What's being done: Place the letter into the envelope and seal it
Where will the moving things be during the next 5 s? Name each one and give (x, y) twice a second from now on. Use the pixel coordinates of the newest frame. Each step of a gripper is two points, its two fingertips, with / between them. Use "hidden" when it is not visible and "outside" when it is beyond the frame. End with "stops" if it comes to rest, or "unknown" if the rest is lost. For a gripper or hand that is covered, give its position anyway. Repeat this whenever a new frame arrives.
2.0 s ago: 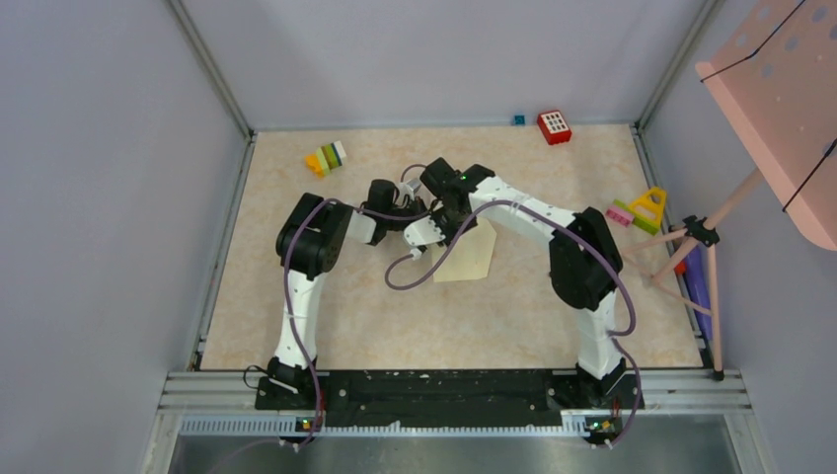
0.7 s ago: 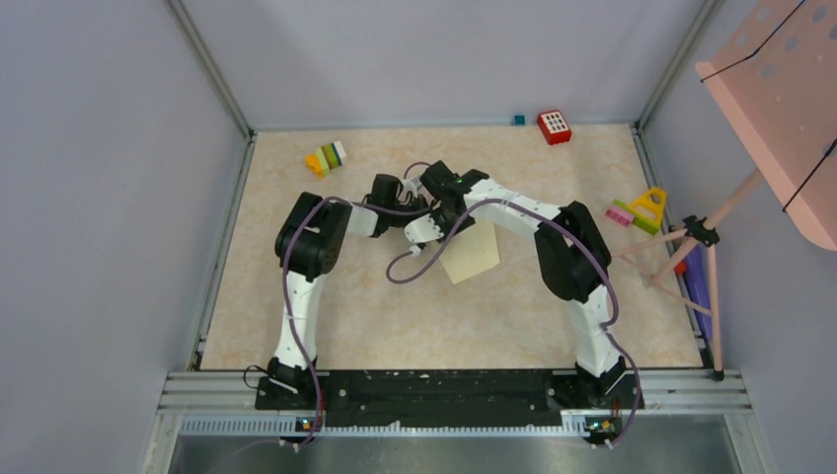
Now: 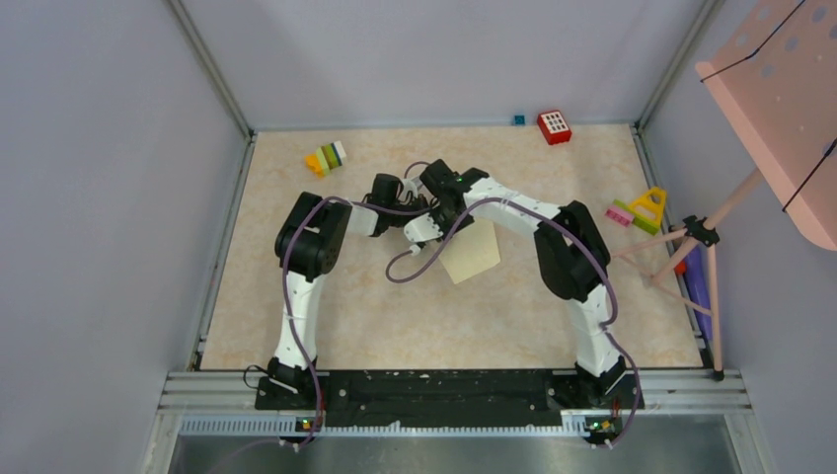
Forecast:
robot's right gripper: (459, 224)/(455, 220) (465, 235)/(462, 231) (461, 234)/(458, 229) (463, 236)/(460, 232) (470, 246)/(466, 242) (468, 248)/(465, 244) (459, 235)/(456, 231) (458, 230)/(455, 226) (458, 230)/(455, 225) (455, 232)/(451, 228) (451, 226)/(448, 222)

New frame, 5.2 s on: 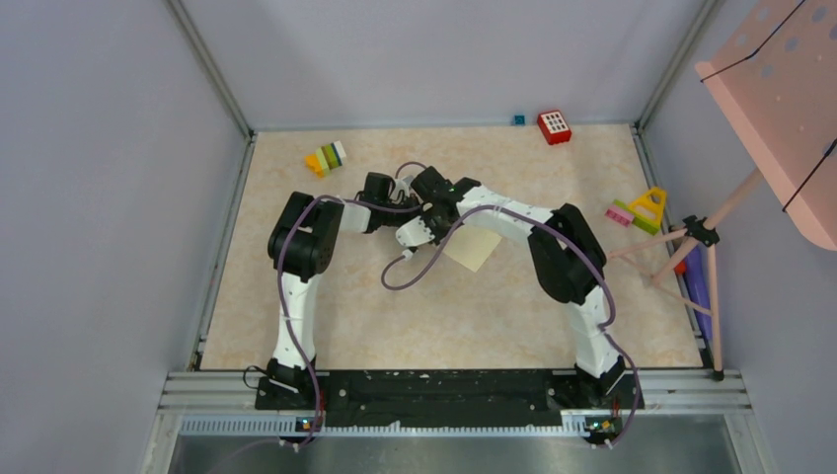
robot's right gripper: (449, 222)/(446, 218) (440, 218)/(437, 214) (448, 222)/(445, 218) (459, 230)/(456, 226) (458, 232)/(455, 228) (458, 240)/(455, 236) (458, 248)/(454, 244) (456, 257)/(452, 253) (450, 246)/(447, 242) stops

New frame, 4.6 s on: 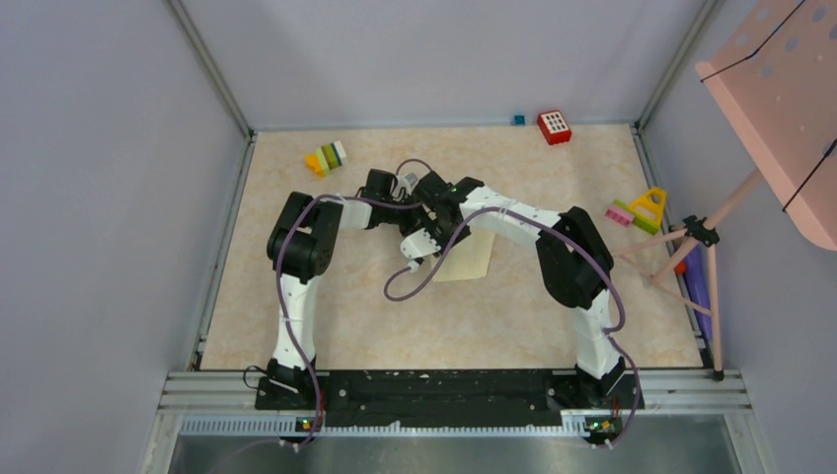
robot's left gripper: (442, 234)/(442, 234) (441, 234)/(441, 234) (441, 234)/(441, 234) (441, 234)/(441, 234) (441, 233)/(441, 233) (441, 233)/(441, 233) (441, 233)/(441, 233) (441, 233)/(441, 233) (440, 232)/(443, 229) (426, 192)/(431, 186) (452, 204)/(448, 201)
robot's right gripper: (455, 239)/(452, 235) (455, 246)/(451, 242) (454, 255)/(450, 252) (452, 246)/(449, 242) (453, 234)/(449, 230) (451, 223)/(448, 219) (451, 216)/(448, 212) (455, 229)/(452, 225) (451, 225)/(448, 220) (457, 223)/(454, 217) (462, 226)/(459, 221)

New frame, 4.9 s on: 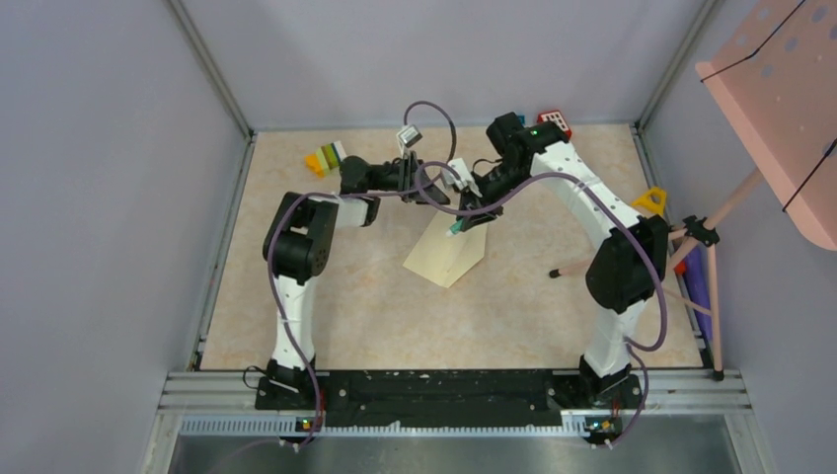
green and white glue stick: (456, 227) (460, 221) (462, 215) (459, 208) (445, 189) (414, 190) (376, 218) (360, 227) stops
robot's left gripper: (450, 201)/(447, 197) (461, 219)/(457, 217) (461, 222)/(459, 221) (460, 222)/(459, 222) (443, 200)/(442, 198) (409, 198)/(414, 198) (364, 232)/(370, 233) (354, 231)/(369, 230) (349, 230)/(372, 229) (365, 200)/(392, 202) (395, 230)/(418, 232)
robot's right gripper: (461, 228)/(458, 222) (464, 223)/(462, 218) (463, 219)/(460, 214) (461, 218)/(458, 212) (472, 213)/(470, 177) (489, 237)/(497, 199) (489, 236)/(499, 197) (489, 234)/(500, 195) (490, 227)/(506, 190) (500, 234)/(517, 219) (509, 248)/(511, 248)

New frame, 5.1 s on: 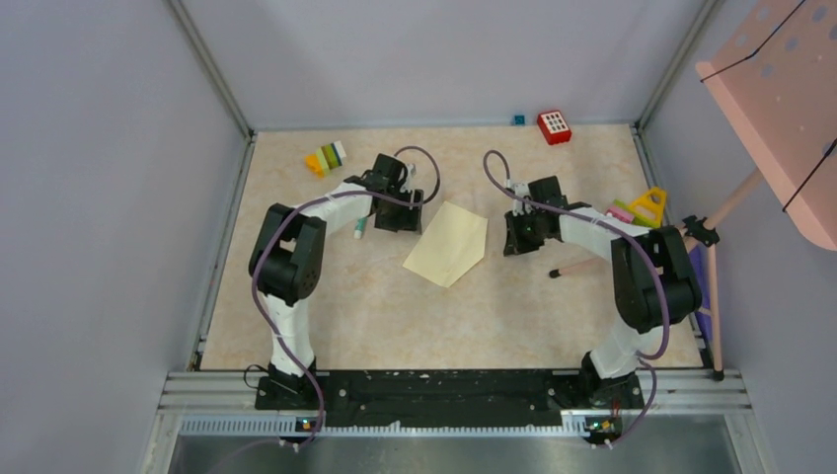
robot's left gripper: (398, 230)/(421, 232) (414, 234)/(435, 236) (430, 238)/(448, 240) (437, 241)/(455, 241) (440, 242)/(457, 243) (441, 242)/(457, 243) (441, 242)/(458, 244) (441, 241)/(460, 244) (444, 237)/(462, 241) (436, 240)/(441, 238) (451, 256)/(451, 256)
robot's right gripper: (506, 252)/(507, 252) (490, 255)/(492, 255) (481, 250)/(482, 250) (476, 245)/(478, 245) (470, 241)/(472, 242) stops

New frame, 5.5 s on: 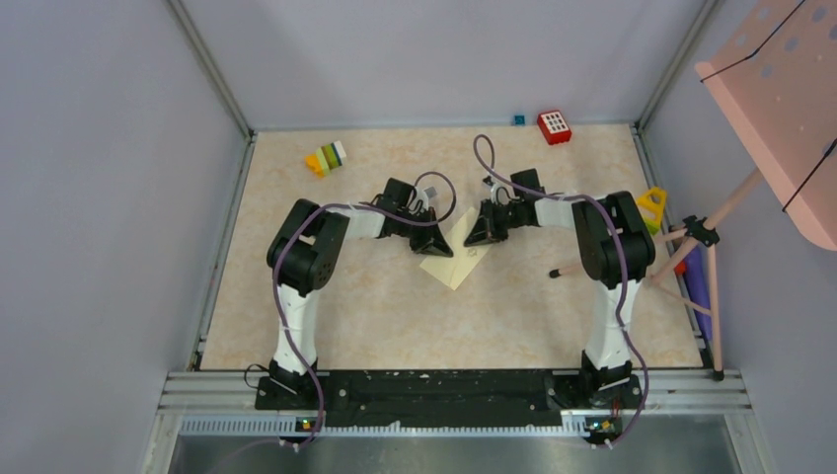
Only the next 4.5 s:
robot's right gripper: (464, 245)/(465, 246) (458, 256)/(458, 256) (454, 265)/(454, 265) (459, 261)/(460, 261) (467, 253)/(467, 253) (470, 238)/(470, 238) (467, 237)/(468, 237) (462, 243)/(462, 243) (459, 250)/(459, 250) (459, 260)/(459, 260)

